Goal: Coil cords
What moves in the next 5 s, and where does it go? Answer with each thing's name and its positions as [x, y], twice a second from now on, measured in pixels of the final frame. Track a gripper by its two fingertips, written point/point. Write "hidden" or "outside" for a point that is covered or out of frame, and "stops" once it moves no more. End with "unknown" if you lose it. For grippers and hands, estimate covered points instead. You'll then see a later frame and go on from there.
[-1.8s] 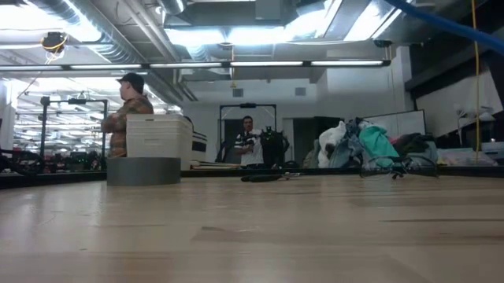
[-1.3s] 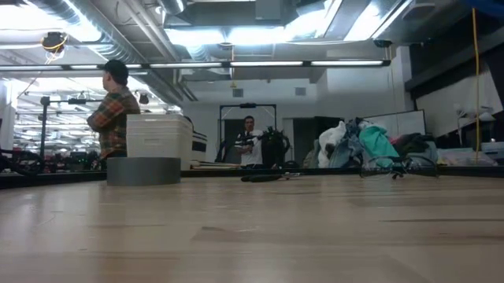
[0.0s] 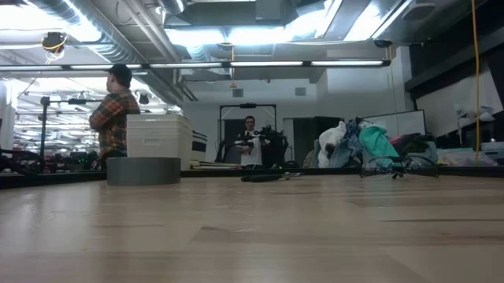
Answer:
blue cord: hidden hidden [480, 66] [482, 53] hidden hidden hidden [41, 41] [88, 103] [96, 121] [71, 134]
robot's right gripper: outside outside outside outside outside outside outside outside/[239, 29] outside/[217, 25] outside/[123, 17] outside/[106, 22]

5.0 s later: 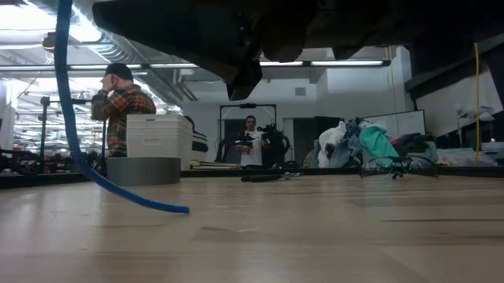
blue cord: [71, 134] [76, 130] [84, 130] [71, 138] [63, 154] [59, 172] [60, 181] [174, 133] [305, 88] [350, 33] [398, 40]
robot's right gripper: outside/[106, 22] outside/[105, 22] outside outside/[48, 10] outside/[34, 38] [3, 22]/[40, 62] [25, 52]/[30, 58] [173, 88]/[173, 89] outside outside outside

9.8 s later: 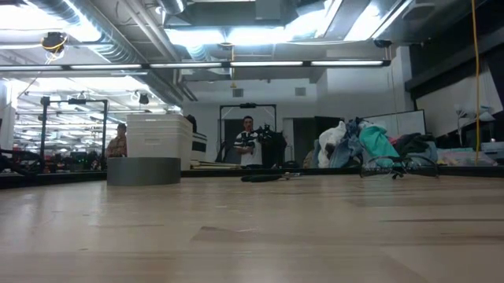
blue cord: hidden hidden [361, 20] [375, 35] [339, 55] hidden hidden hidden hidden hidden hidden

